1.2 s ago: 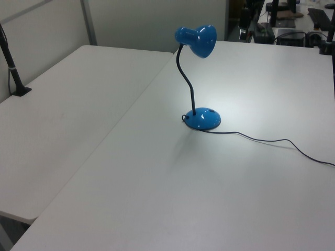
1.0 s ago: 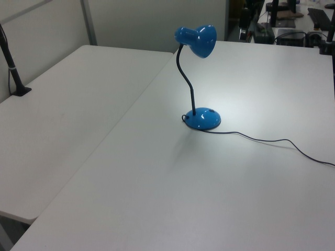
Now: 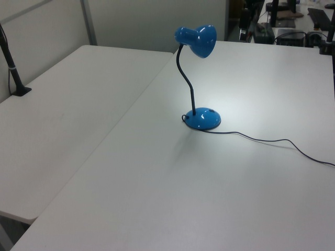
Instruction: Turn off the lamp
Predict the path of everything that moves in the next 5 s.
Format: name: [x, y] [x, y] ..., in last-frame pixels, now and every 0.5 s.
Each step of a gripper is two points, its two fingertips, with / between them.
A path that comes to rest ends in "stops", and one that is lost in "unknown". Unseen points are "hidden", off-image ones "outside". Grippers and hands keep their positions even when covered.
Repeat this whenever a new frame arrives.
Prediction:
gripper: [250, 31]/[243, 40] [247, 37]/[244, 46] [243, 61]/[241, 68] [232, 80]/[232, 80] [220, 95]/[220, 95] [215, 107]/[215, 107] [216, 110]/[216, 110] [213, 110]/[212, 110] [212, 110]/[212, 110] [214, 110]/[214, 110] [223, 112]/[223, 112]

